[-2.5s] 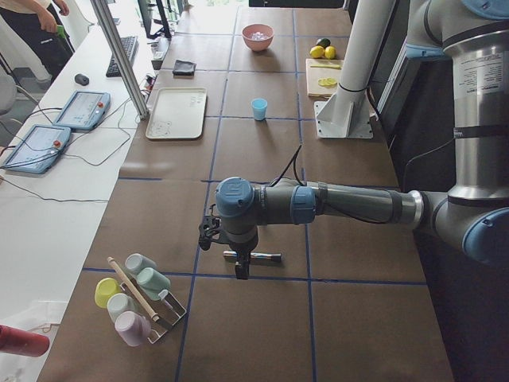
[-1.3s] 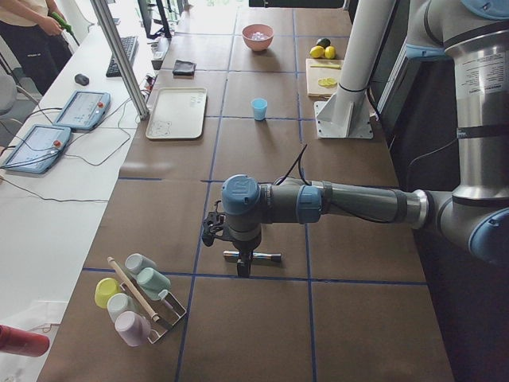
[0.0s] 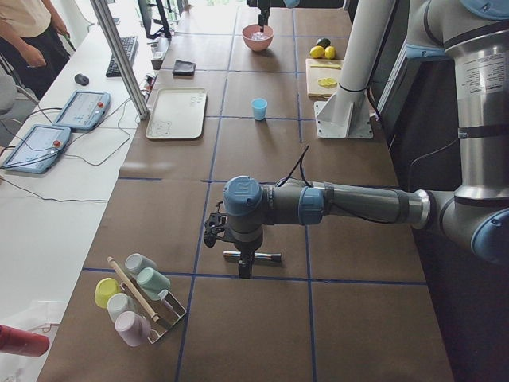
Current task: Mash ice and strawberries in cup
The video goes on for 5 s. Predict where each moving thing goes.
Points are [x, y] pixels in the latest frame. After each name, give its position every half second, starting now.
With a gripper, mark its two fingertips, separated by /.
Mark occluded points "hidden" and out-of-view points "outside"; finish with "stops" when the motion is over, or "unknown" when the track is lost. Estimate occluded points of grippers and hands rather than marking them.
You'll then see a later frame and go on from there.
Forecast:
ice cube: [260, 35] [260, 35] [260, 35] [260, 35] [260, 35] [259, 35] [255, 36] [255, 52] [258, 80] [260, 98] hidden
robot's right gripper: [262, 34]/[266, 28] [261, 38]/[265, 32] [259, 40]/[264, 34] [259, 41]/[264, 36] [260, 41]/[263, 38] [260, 38]/[261, 37] [255, 35]/[256, 35] [255, 56]/[257, 56] [260, 90]/[262, 90] [260, 101]/[262, 100] [259, 103]/[261, 101]

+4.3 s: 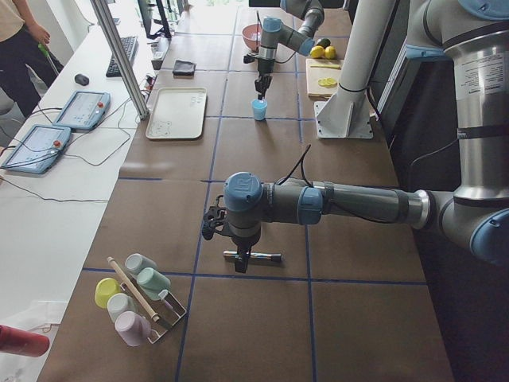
robot's right gripper: [260, 100]/[262, 99] [259, 102]/[261, 101] [256, 101]/[263, 96] [253, 76]/[258, 70] [255, 51]/[255, 44] [255, 36]/[252, 29] [256, 37]/[251, 31] [256, 40]/[251, 34] [256, 41]/[252, 35] [256, 41]/[253, 37] [256, 41]/[254, 39]

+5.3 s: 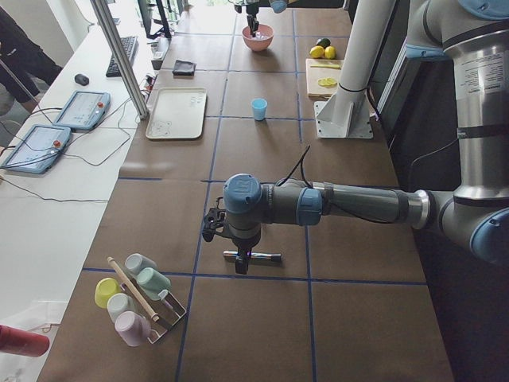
ice cube: [254, 34] [252, 32] [254, 55] [257, 81] [258, 94] hidden hidden hidden hidden hidden hidden
robot's right gripper: [254, 39]/[252, 38] [252, 36]/[251, 35] [251, 51]/[251, 50] [257, 83]/[257, 82] [257, 99]/[258, 97] [258, 100]/[258, 99] [257, 99]/[259, 94] [252, 79]/[254, 75] [254, 54]/[255, 49] [261, 40]/[261, 33] [263, 37]/[264, 29]

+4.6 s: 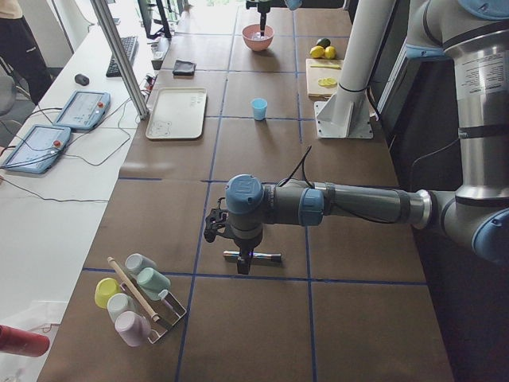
ice cube: [258, 36] [258, 36] [258, 36] [257, 35] [257, 33] [256, 33] [255, 40] [260, 73] [258, 94] hidden hidden
robot's right gripper: [262, 38]/[263, 31] [263, 37]/[264, 29] [258, 40]/[259, 33] [258, 40]/[259, 34] [258, 39]/[259, 36] [255, 34]/[256, 32] [254, 43]/[256, 43] [259, 76]/[262, 75] [257, 97]/[260, 96] stops

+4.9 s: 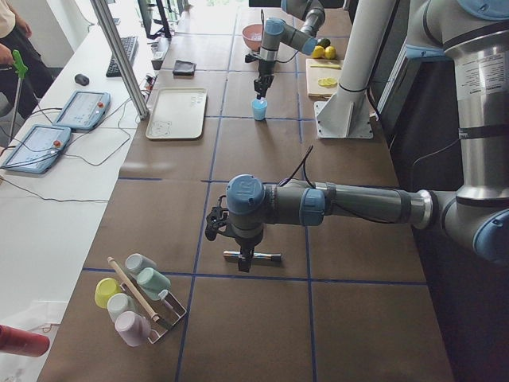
robot's left gripper: [248, 267]/[254, 239] [249, 259]/[253, 231] [252, 233]/[253, 209] [256, 219]/[257, 200] [257, 220]/[258, 201] [257, 220]/[258, 202] [258, 215]/[258, 206] [257, 186]/[257, 180] [256, 128]/[255, 122] [257, 108]/[255, 102] [256, 102]/[255, 97]
robot's right gripper: [259, 100]/[262, 98] [252, 93]/[261, 88] [248, 62]/[255, 57] [248, 49]/[253, 43] [248, 49]/[253, 43] [248, 49]/[253, 43] [248, 48]/[253, 42] [248, 48]/[253, 42] [248, 45]/[254, 39] stops

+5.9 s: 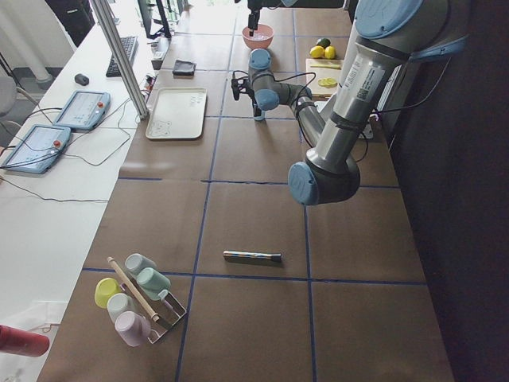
steel muddler with black tip: [252, 256] [252, 256] [252, 256] [252, 256] [252, 256] [252, 256] [252, 256] [252, 256] [250, 245] [247, 233] [245, 224]
robot's left gripper: [255, 117]/[252, 101] [256, 164]/[258, 146] [249, 222]/[255, 203] [248, 260]/[251, 239] [247, 260]/[248, 239] [246, 265]/[247, 244] [244, 266]/[246, 245] [244, 265]/[246, 246] [244, 265]/[246, 247] [245, 258]/[245, 251] [235, 209]/[236, 203]
robot's right gripper: [251, 37]/[255, 32] [250, 24]/[252, 18] [249, 16]/[249, 10] [250, 12]/[248, 6] stops

